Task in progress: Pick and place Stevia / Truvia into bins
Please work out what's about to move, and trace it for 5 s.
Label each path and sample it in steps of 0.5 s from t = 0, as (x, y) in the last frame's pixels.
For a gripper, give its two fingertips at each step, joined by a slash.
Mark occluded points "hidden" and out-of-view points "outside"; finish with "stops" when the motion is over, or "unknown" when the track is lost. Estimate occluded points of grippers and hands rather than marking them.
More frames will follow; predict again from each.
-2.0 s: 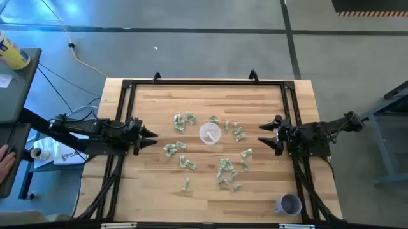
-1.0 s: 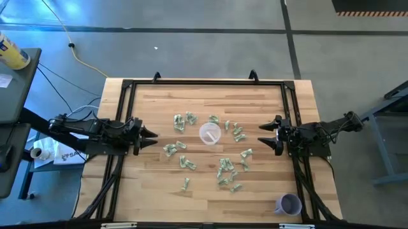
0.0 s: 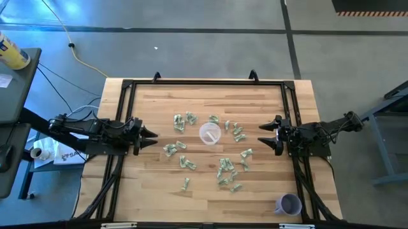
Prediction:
robot's left gripper: (158, 136)/(158, 142) (158, 136)/(158, 142) (159, 132)/(159, 137) (157, 121)/(158, 120) (158, 118)/(156, 115) (158, 120)/(157, 117) (158, 120)/(157, 118) (158, 120)/(157, 118) (157, 118)/(157, 115) (157, 119)/(157, 117) (156, 121)/(157, 119)
robot's right gripper: (258, 138)/(258, 128) (258, 139)/(258, 128) (258, 138)/(258, 128) (258, 138)/(258, 128) (257, 131)/(261, 119) (280, 110)/(273, 105) (289, 102)/(283, 96) (297, 103)/(287, 96) (251, 103)/(257, 98) (243, 123)/(252, 117) (245, 145)/(249, 135)

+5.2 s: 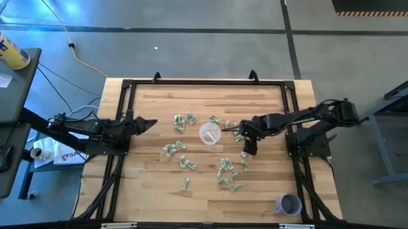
green sweetener packet: (240, 137) hidden hidden hidden hidden hidden (209, 137) stops
robot's left gripper: (156, 122)/(157, 120) (155, 123)/(158, 123) (155, 124)/(158, 125) (155, 122)/(157, 123) (150, 113)/(152, 111) (154, 119)/(156, 117) (155, 119)/(157, 118) (158, 121)/(159, 122) (167, 125)/(170, 130) (179, 118)/(180, 125) (180, 130)/(180, 137)
robot's right gripper: (246, 143)/(248, 136) (243, 141)/(243, 133) (241, 141)/(243, 132) (243, 138)/(243, 136) (227, 138)/(227, 138) (209, 132)/(209, 132) (210, 132)/(213, 126) (229, 127)/(232, 117) (244, 130)/(247, 122) (247, 129)/(252, 121) (248, 129)/(254, 121)

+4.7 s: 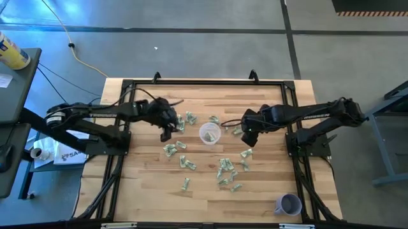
green sweetener packet: (181, 145) (181, 145) (181, 145) (181, 144) (181, 143) hidden hidden (194, 156) (205, 127) (212, 120) (212, 127)
robot's left gripper: (179, 124)/(179, 131) (181, 137)/(180, 144) (183, 140)/(182, 148) (186, 141)/(185, 146) (185, 142)/(185, 143) (190, 142)/(190, 143) (190, 154)/(190, 154) (195, 158)/(195, 158) (208, 127)/(208, 127) (214, 119)/(214, 119) (215, 118)/(215, 119)
robot's right gripper: (248, 130)/(254, 122) (252, 133)/(257, 125) (251, 138)/(256, 130) (252, 131)/(258, 124) (249, 128)/(256, 123) (242, 136)/(247, 132) (243, 152)/(248, 148) (238, 167)/(244, 163) (243, 162)/(247, 156) (257, 137)/(261, 130) (259, 127)/(265, 121)

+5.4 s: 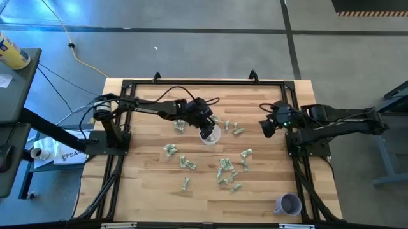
green sweetener packet: (238, 131) (238, 131) (238, 131) (238, 131) hidden hidden hidden hidden hidden (210, 135) (210, 135)
robot's left gripper: (213, 127)/(214, 129) (204, 118)/(206, 124) (196, 113)/(198, 117) (195, 111)/(197, 115) (192, 106)/(194, 109) (180, 106)/(182, 111) (174, 101)/(176, 105) (174, 95)/(178, 99) (165, 95)/(169, 97) (174, 97)/(178, 100) (181, 98)/(185, 101)
robot's right gripper: (259, 122)/(266, 117) (258, 124)/(264, 118) (241, 131)/(244, 123) (237, 137)/(239, 129) (238, 134)/(239, 131) (238, 137)/(238, 137) (229, 120)/(229, 120) (208, 123)/(208, 123) (208, 130)/(208, 127) (234, 125)/(234, 116) (232, 130)/(231, 122)

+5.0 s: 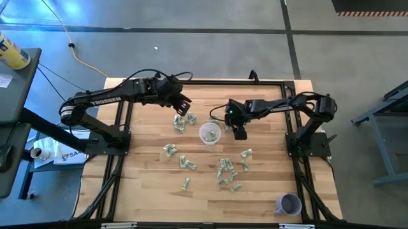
green sweetener packet: (227, 126) (226, 126) (218, 118) (213, 127) (208, 134) stops
green sweetener packet: hidden (231, 127) hidden hidden hidden hidden hidden (214, 125) (211, 135) stops
robot's left gripper: (181, 98)/(185, 101) (180, 98)/(184, 101) (178, 97)/(182, 100) (172, 99)/(176, 102) (165, 117)/(168, 120) (167, 117)/(171, 120) (169, 116)/(172, 119) (170, 116)/(174, 119) (175, 122)/(176, 126) (181, 129)/(181, 133) (181, 128)/(181, 129)
robot's right gripper: (232, 130)/(231, 122) (236, 130)/(236, 129) (216, 121)/(216, 120) (218, 129)/(218, 124) (226, 129)/(225, 120) (228, 130)/(228, 124) (229, 128)/(229, 127) (211, 129)/(211, 125) (225, 120)/(226, 109) (230, 119)/(232, 108) (234, 117)/(236, 106)

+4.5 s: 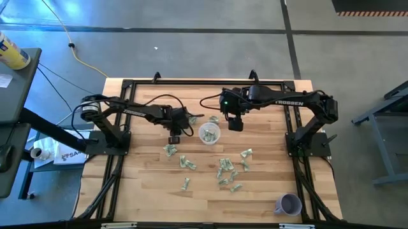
robot's left gripper: (181, 129)/(181, 133) (181, 128)/(181, 129) (200, 118)/(200, 118) (179, 131)/(181, 136) (177, 129)/(180, 137) (175, 135)/(176, 139) (197, 129)/(197, 129) (210, 129)/(210, 132) (185, 124)/(184, 133) (183, 123)/(183, 130) (184, 120)/(184, 128)
robot's right gripper: (230, 119)/(232, 108) (234, 117)/(236, 106) (249, 117)/(254, 107) (245, 121)/(249, 110) (245, 117)/(250, 107) (246, 116)/(251, 106) (247, 115)/(252, 105) stops

